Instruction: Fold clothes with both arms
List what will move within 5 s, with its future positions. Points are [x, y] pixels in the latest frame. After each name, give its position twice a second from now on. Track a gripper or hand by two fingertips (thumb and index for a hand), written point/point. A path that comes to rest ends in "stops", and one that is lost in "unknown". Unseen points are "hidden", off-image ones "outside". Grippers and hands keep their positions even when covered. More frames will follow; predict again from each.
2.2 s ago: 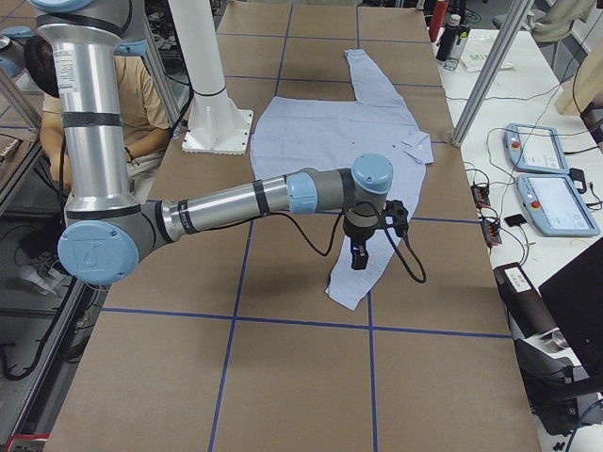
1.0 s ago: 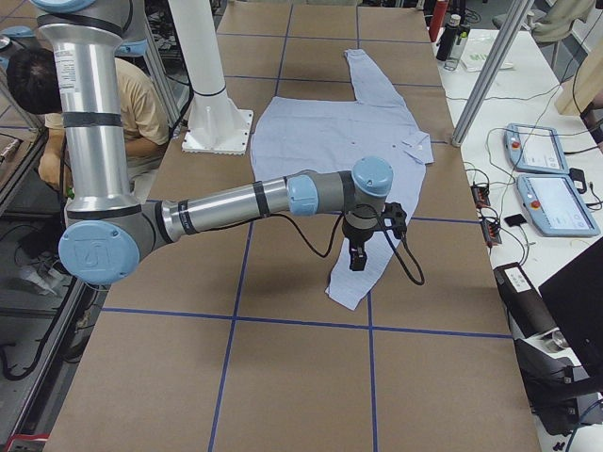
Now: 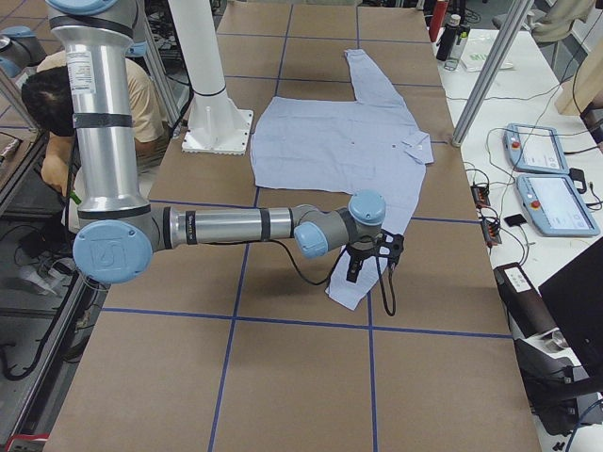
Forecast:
light blue shirt: [351, 157] [351, 157] [351, 157] [351, 157] [351, 157] [351, 157] [350, 155] [350, 153] [349, 149] [347, 144] [346, 142]
hand on the left: [70, 189]/[65, 195] [71, 190]/[66, 195] [71, 190]/[67, 196] [74, 188]/[70, 194] [76, 186]/[73, 192] [78, 184]/[74, 190] stops
robot's right gripper: [360, 253]/[353, 277] [358, 265]/[347, 287] [345, 274]/[333, 295] [339, 281]/[328, 302] [337, 283]/[329, 298] [336, 283]/[330, 294] [336, 280]/[336, 281] [355, 245]/[355, 246] [382, 181]/[382, 182] [379, 133]/[379, 134] [378, 116]/[378, 117]

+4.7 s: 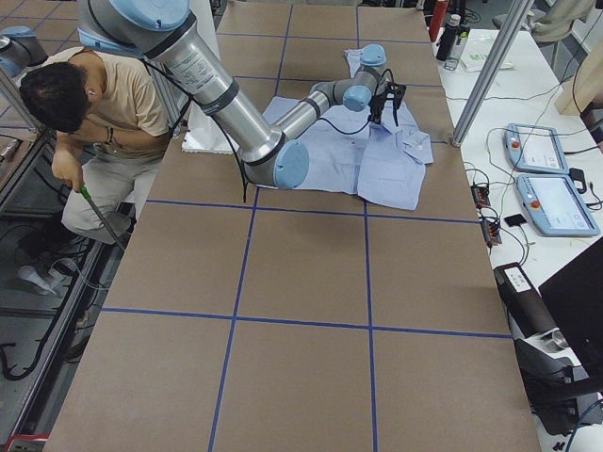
robot's left gripper: outside outside outside outside outside [365, 12]/[362, 18] [360, 31]/[362, 35] [351, 39]/[354, 42] [345, 48]/[348, 50] stops
robot's right gripper: [379, 123]/[378, 124] [379, 112]/[379, 113] [381, 108]/[381, 109] [380, 104]/[378, 109] [380, 88]/[374, 105] [377, 101]/[370, 118] [375, 105]/[368, 123] [377, 109]/[370, 127] [376, 113]/[369, 131] stops

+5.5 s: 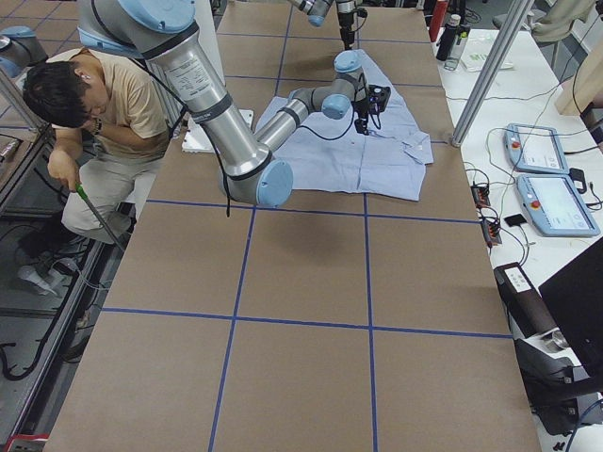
hand on the right: [83, 120]/[76, 124] [83, 121]/[76, 126] [83, 122]/[75, 128] [84, 123]/[77, 129] [83, 131]/[77, 136] [82, 141]/[76, 146] [80, 148]/[76, 152] [82, 137]/[77, 142] [84, 127]/[78, 132] [86, 119]/[79, 124] [84, 119]/[78, 124]
robot's left gripper: [347, 51]/[350, 53] [347, 53]/[349, 54] [348, 53]/[348, 54] [351, 52]/[351, 52] [375, 57]/[375, 57] [377, 91]/[377, 91] [370, 112]/[371, 112] [366, 119]/[366, 119] [358, 126]/[358, 126] [354, 134]/[354, 134] [352, 129]/[355, 129]
robot's right gripper: [374, 116]/[367, 134] [374, 116]/[367, 135] [374, 115]/[367, 134] [378, 116]/[370, 135] [385, 129]/[378, 149] [390, 150]/[383, 170] [390, 166]/[384, 186] stops

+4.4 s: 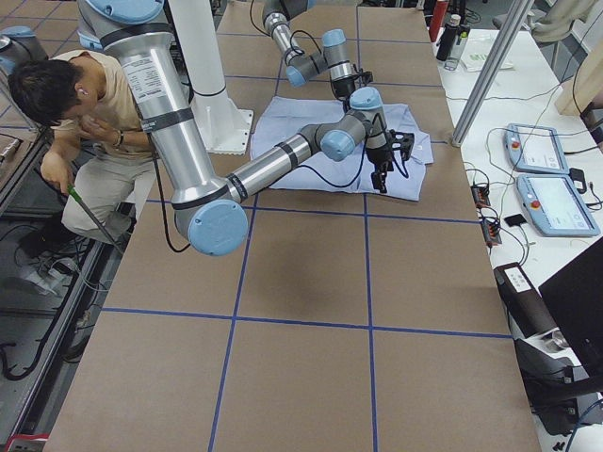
robot's left gripper: [355, 133]/[355, 133] [353, 132]/[355, 132] [342, 107]/[345, 105] [336, 86]/[339, 83] [335, 74]/[338, 71] [335, 73]/[338, 70] [336, 73]/[338, 70] [336, 73]/[338, 70] [335, 74]/[338, 71] [319, 72]/[325, 72] [289, 87]/[296, 91]
robot's right gripper: [391, 173]/[384, 193] [389, 170]/[383, 191] [366, 159]/[357, 179] [316, 147]/[301, 164] [280, 159]/[263, 172] [273, 172]/[257, 183] [268, 175]/[254, 187] [264, 180]/[254, 188] [259, 182]/[259, 182] [258, 177]/[258, 177] [258, 176]/[258, 176]

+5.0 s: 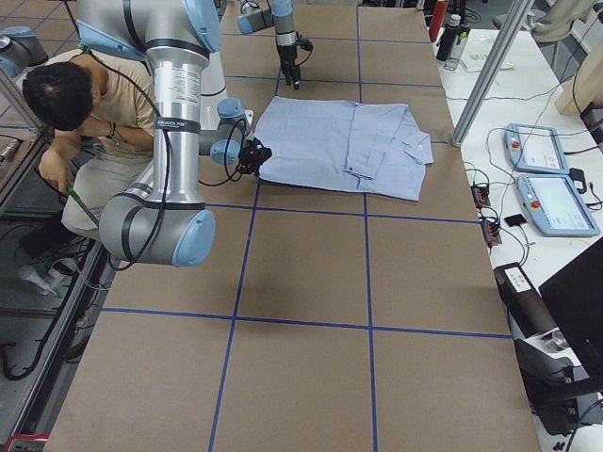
light blue shirt: [341, 148] [341, 148] [341, 148] [341, 148] [341, 148] [341, 148] [337, 146] [337, 144] [344, 143] [352, 143] [366, 145]
green-handled stick: [92, 218] [94, 218] [97, 216] [101, 212] [105, 206] [106, 187] [111, 181] [115, 178] [114, 179] [114, 181] [113, 186]
hand on the left: [71, 184]/[64, 193] [72, 184]/[65, 193] [77, 179]/[69, 189] [84, 173]/[75, 183] [89, 166]/[80, 177] [82, 162]/[79, 173] [92, 151]/[90, 163] [98, 145]/[97, 157] stops
hand on the right: [83, 121]/[75, 128] [83, 121]/[75, 128] [84, 133]/[77, 141] [86, 152]/[78, 162] [88, 167]/[80, 180] [89, 158]/[83, 170] [94, 151]/[86, 162] [97, 146]/[87, 157] [95, 147]/[85, 159] stops
robot's left gripper: [290, 86]/[297, 91] [281, 90]/[287, 96] [277, 93]/[281, 98] [275, 95]/[279, 100] [276, 97]/[278, 99] [278, 96]/[278, 96] [275, 84]/[275, 84] [271, 81]/[271, 81] [284, 75]/[284, 75] [316, 62]/[316, 62] [345, 60]/[345, 60]
robot's right gripper: [258, 176]/[258, 176] [258, 176]/[258, 176] [258, 176]/[258, 176] [258, 177]/[258, 178] [258, 178]/[258, 179] [258, 179]/[258, 179] [257, 178]/[256, 178] [257, 176]/[257, 176] [277, 158]/[276, 158] [303, 147]/[303, 147] [332, 145]/[332, 146]

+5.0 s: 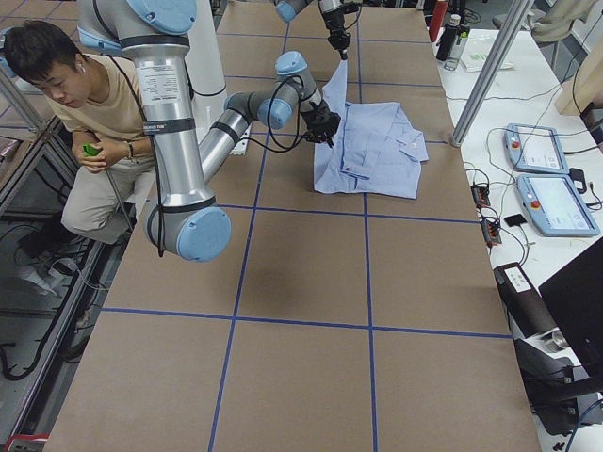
light blue shirt: [366, 145] [371, 145] [376, 146] [378, 146] stops
hand on the left: [96, 148]/[99, 159] [97, 148]/[99, 159] [99, 148]/[100, 159] [103, 147]/[104, 157] [106, 146]/[109, 154] [103, 146]/[106, 155] [101, 146]/[104, 155] [100, 146]/[103, 156] [98, 147]/[100, 157] [91, 151]/[91, 161] [84, 155]/[82, 164]
hand on the right: [93, 145]/[82, 158] [94, 146]/[82, 159] [94, 148]/[83, 160] [100, 147]/[88, 159] [105, 146]/[94, 157] [103, 144]/[92, 157] [100, 143]/[91, 156] [99, 143]/[90, 157] [98, 145]/[89, 158] [90, 149]/[81, 162] [83, 154]/[74, 165]
robot's left gripper: [343, 60]/[344, 60] [362, 62]/[362, 62] [379, 68]/[380, 68] [394, 78]/[394, 78] [402, 85]/[402, 85] [405, 89]/[405, 89] [404, 91]/[404, 91] [407, 92]/[408, 92] [407, 89]/[413, 89] [405, 84]/[410, 84] [404, 83]/[409, 83]
robot's right gripper: [331, 146]/[330, 146] [353, 145]/[353, 146] [377, 156]/[377, 157] [394, 167]/[394, 167] [403, 175]/[402, 175] [405, 180]/[405, 180] [407, 185]/[406, 186] [412, 181]/[404, 187] [412, 174]/[403, 181] [378, 175]/[368, 184] [357, 181]/[345, 191]

